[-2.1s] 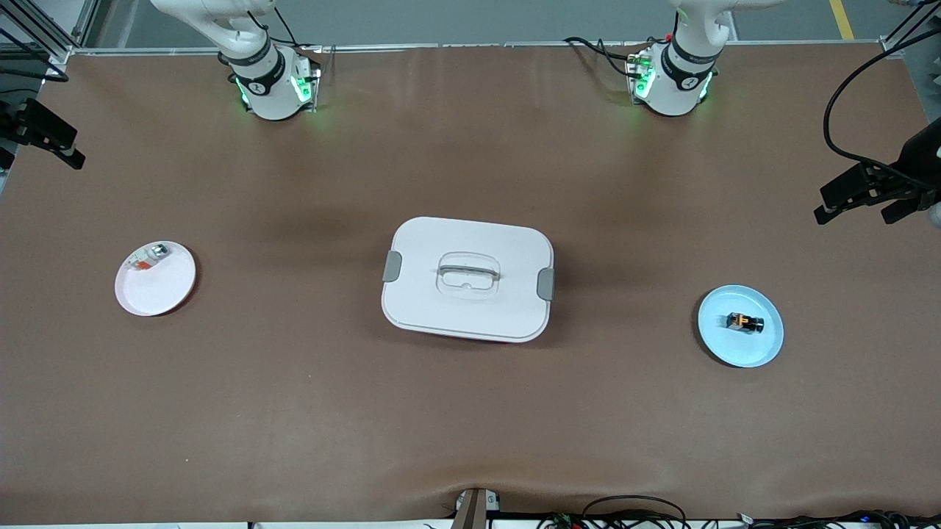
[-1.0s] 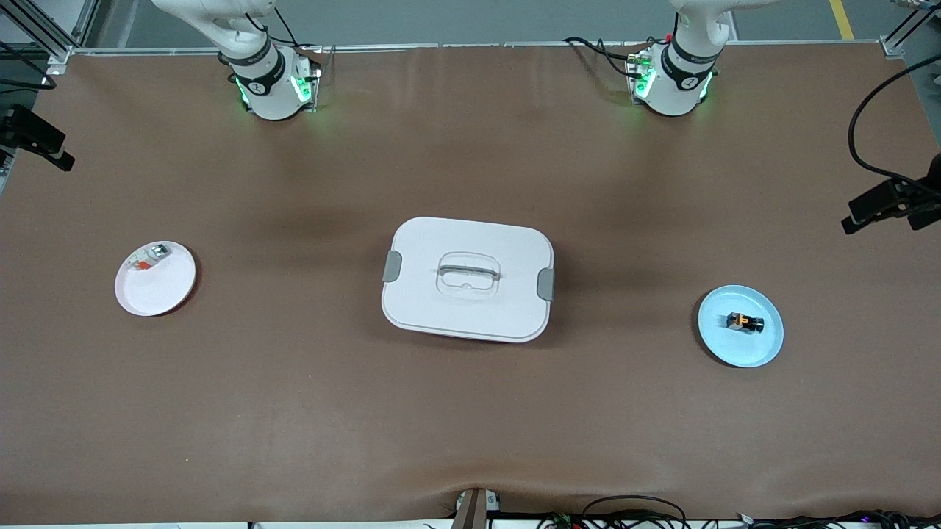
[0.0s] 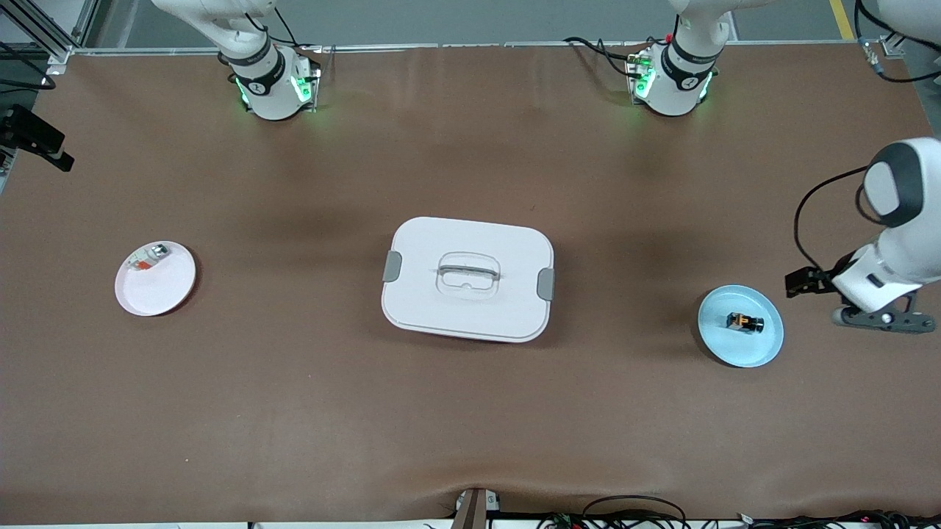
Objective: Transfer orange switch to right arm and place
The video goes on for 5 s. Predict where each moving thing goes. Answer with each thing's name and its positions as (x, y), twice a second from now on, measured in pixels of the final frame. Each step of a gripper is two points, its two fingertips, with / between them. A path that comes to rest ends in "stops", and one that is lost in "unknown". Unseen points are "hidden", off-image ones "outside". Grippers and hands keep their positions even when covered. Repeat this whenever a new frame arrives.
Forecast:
orange and black switch: (745, 323) (745, 323) (745, 323) (745, 323) (745, 323) (745, 323) (745, 323) (748, 324) (751, 326) (757, 325) (770, 299)
robot's left gripper: (790, 294)/(840, 300) (741, 317)/(785, 324) (738, 318)/(781, 327) (731, 319)/(772, 328) (726, 318)/(767, 327) (726, 317)/(767, 326) (726, 317)/(766, 326) (730, 320)/(760, 326) (732, 323)/(763, 329) (744, 326)/(776, 333) (763, 296)/(798, 302)

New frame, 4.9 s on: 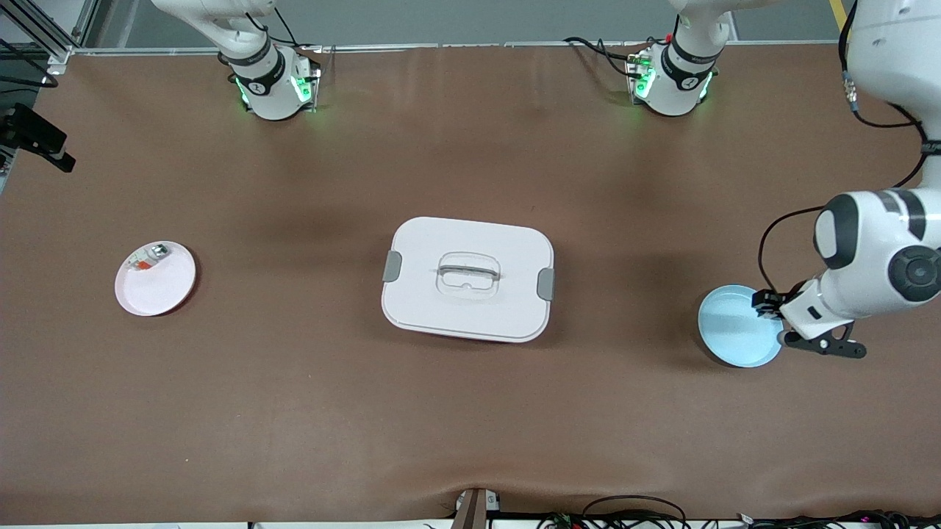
orange and black switch: (772, 310) (765, 272) (725, 232) (638, 200) (549, 180) (464, 175) (412, 187) (384, 208) (372, 223) (367, 227) (366, 228)
robot's left gripper: (761, 307)/(795, 312) (749, 266)/(784, 274) (704, 227)/(741, 234) (610, 193)/(648, 198) (539, 177)/(576, 184) (442, 171)/(479, 173) (396, 185)/(428, 178) (373, 209)/(394, 188) (366, 227)/(380, 201) (361, 231)/(372, 204) (361, 233)/(372, 205)
robot's right gripper: (4, 164)/(69, 167) (4, 164)/(69, 167) (2, 164)/(67, 167) outside/(61, 176) (0, 181)/(66, 184) (25, 199)/(87, 201) (32, 212)/(93, 213) (95, 206)/(145, 196) (155, 210)/(190, 193) (242, 225)/(271, 206) (289, 233)/(314, 210)

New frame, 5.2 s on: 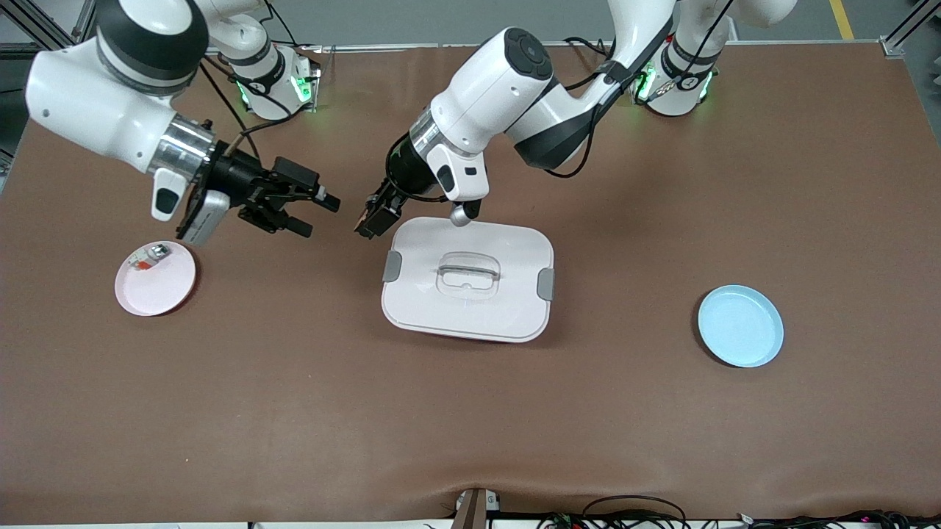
orange and black switch: (366, 228) (366, 228) (366, 228) (366, 228) (366, 229) (366, 229) (366, 229) (360, 233) (329, 246) (276, 261) (229, 267)
robot's left gripper: (361, 232)/(372, 205) (360, 232)/(371, 204) (360, 233)/(372, 205) (360, 233)/(372, 205) (361, 235)/(372, 207) (361, 235)/(372, 206) (362, 236)/(372, 208) (360, 237)/(373, 203) (363, 232)/(380, 196) (420, 227)/(442, 190) (510, 217)/(544, 188)
robot's right gripper: (311, 231)/(337, 208) (337, 231)/(364, 208) (354, 231)/(383, 206) (355, 236)/(380, 211) (364, 234)/(382, 216) (365, 238)/(382, 220) (372, 235)/(383, 224) (365, 243)/(376, 232) (329, 264)/(342, 252) (266, 273)/(283, 260) (224, 277)/(239, 261)

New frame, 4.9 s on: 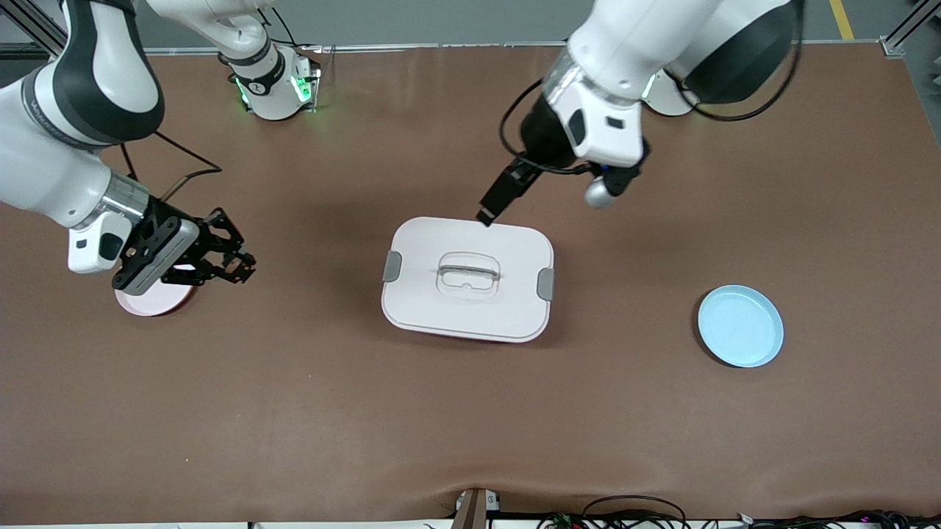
orange and black switch: (240, 267) (203, 267) (173, 269) (149, 271) (157, 275) (161, 278) stops
robot's left gripper: (480, 221)/(511, 189) (578, 201)/(623, 180) (686, 210)/(740, 199) (770, 218)/(833, 214) (785, 222)/(848, 217) (797, 223)/(860, 220) (777, 219)/(841, 219) (775, 213)/(840, 213) (774, 223)/(835, 221) (770, 212)/(830, 212) (771, 212)/(831, 211)
robot's right gripper: (238, 278)/(254, 262) (201, 280)/(215, 262) (166, 279)/(177, 261) (145, 282)/(154, 264) (160, 289)/(167, 272) (149, 290)/(155, 274) (155, 291)/(160, 275) (163, 291)/(167, 276) (167, 289)/(170, 274) (165, 295)/(170, 272) (148, 300)/(158, 263)

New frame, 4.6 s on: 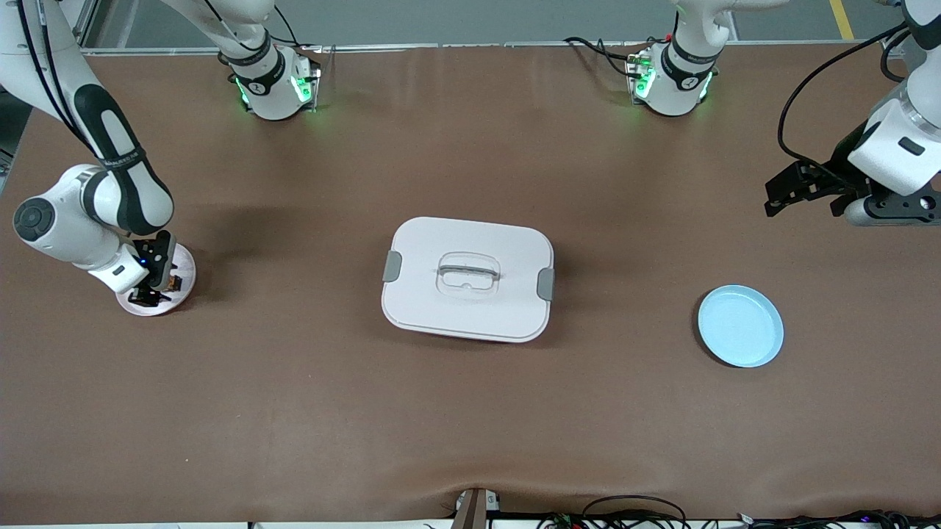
robot's right gripper: (164, 297)/(170, 268) (139, 302)/(151, 262) (115, 303)/(136, 262) (110, 294)/(143, 255) (106, 271)/(150, 239) (95, 249)/(149, 233) (101, 235)/(157, 235) (75, 235)/(136, 235) (73, 228)/(134, 228) (39, 226)/(102, 221) (42, 206)/(104, 201)

